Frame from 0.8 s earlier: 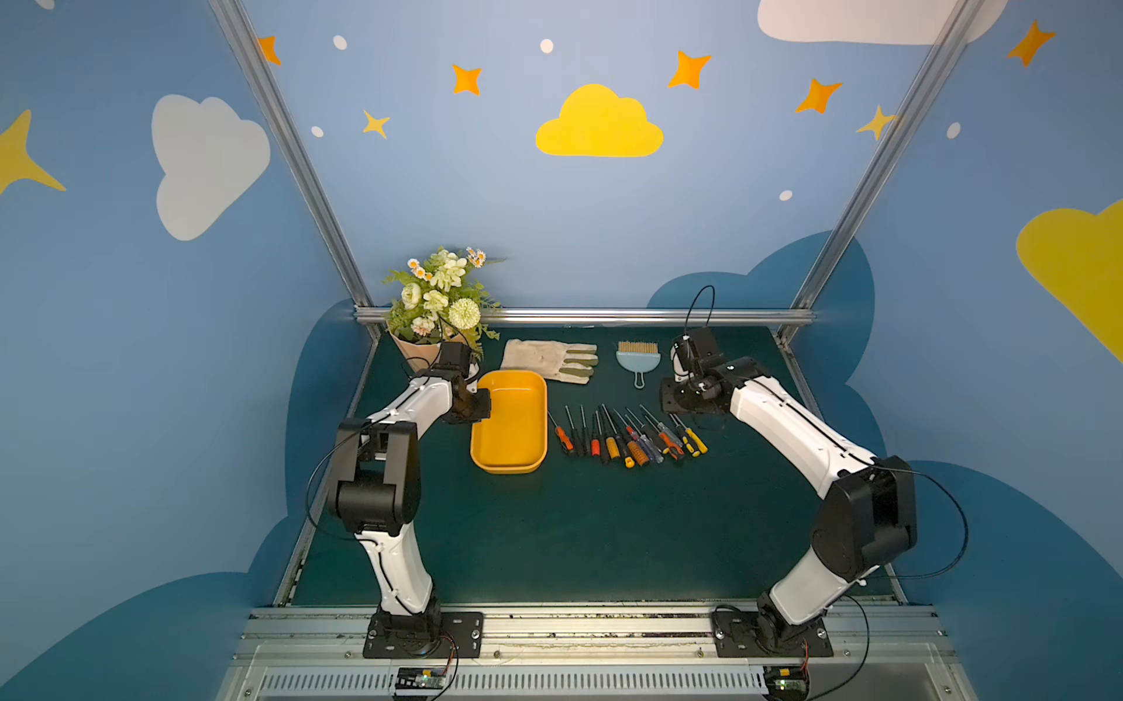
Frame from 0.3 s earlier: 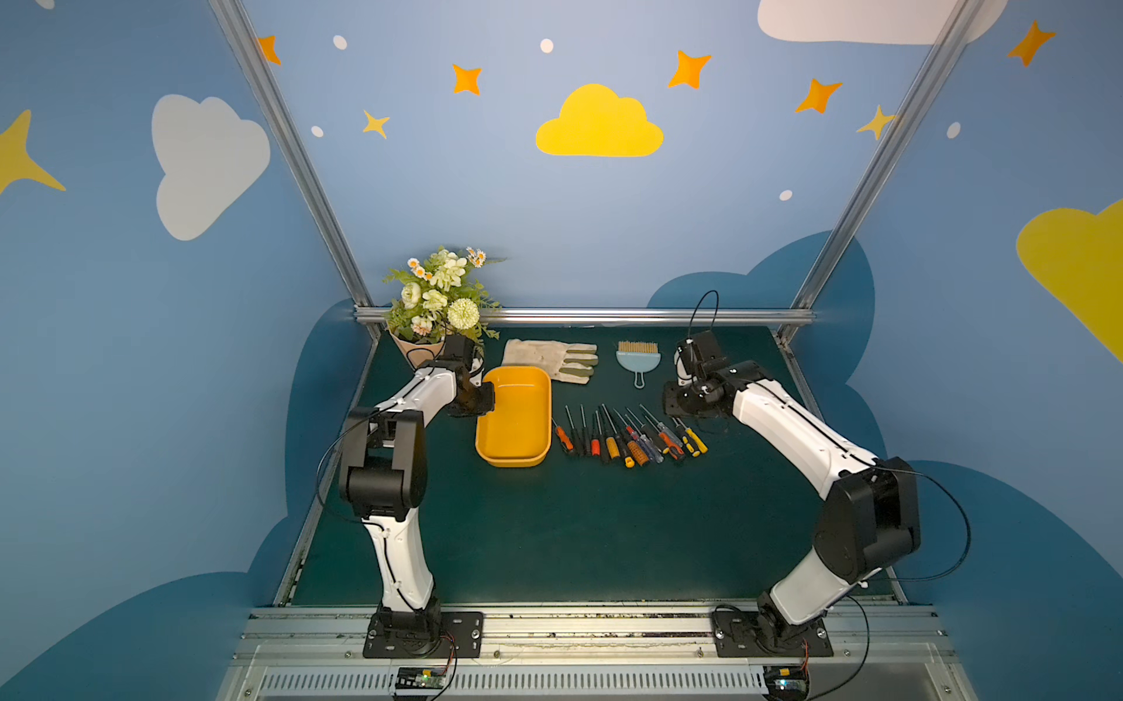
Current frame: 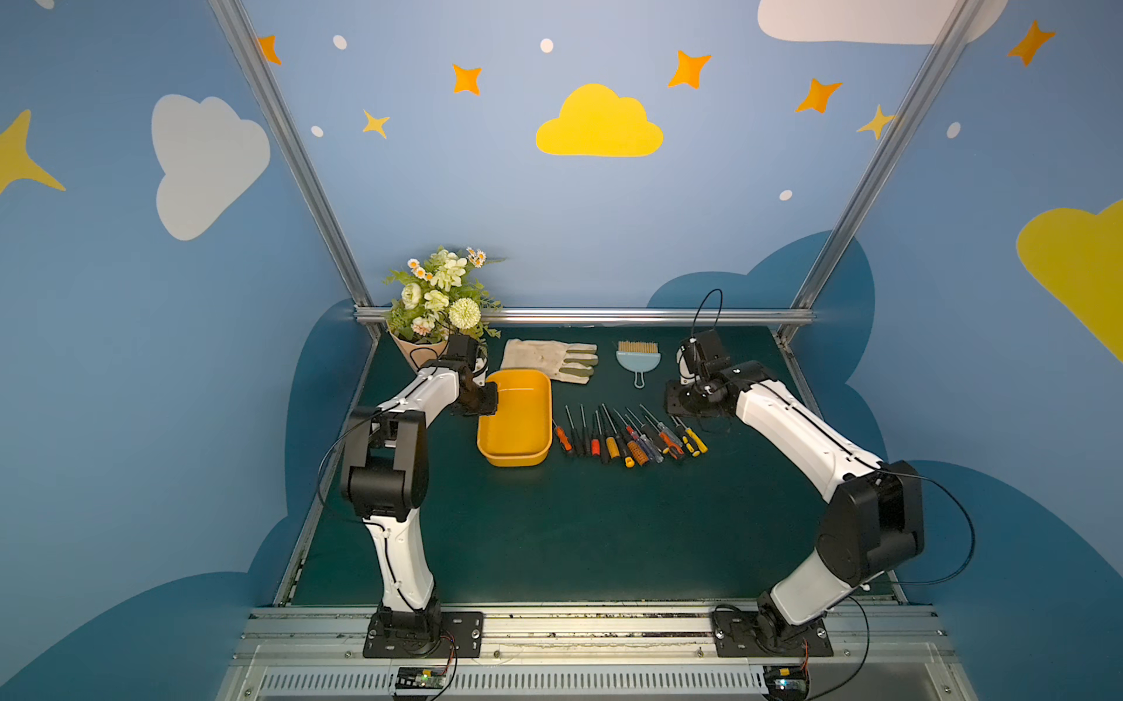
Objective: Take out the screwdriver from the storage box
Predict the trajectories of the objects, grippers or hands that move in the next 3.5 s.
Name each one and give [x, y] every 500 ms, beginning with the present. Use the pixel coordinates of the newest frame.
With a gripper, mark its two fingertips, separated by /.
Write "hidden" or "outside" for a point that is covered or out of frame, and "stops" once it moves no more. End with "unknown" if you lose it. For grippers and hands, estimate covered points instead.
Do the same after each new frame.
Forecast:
left gripper: [477, 410]/[491, 410] [477, 394]/[498, 394] [442, 417]/[467, 417] [420, 446]/[446, 446] [419, 455]/[446, 455] stops
right gripper: [676, 410]/[697, 410] [679, 412]/[700, 412] [700, 415]/[721, 415] [725, 437]/[747, 439] [731, 449]/[754, 451] stops

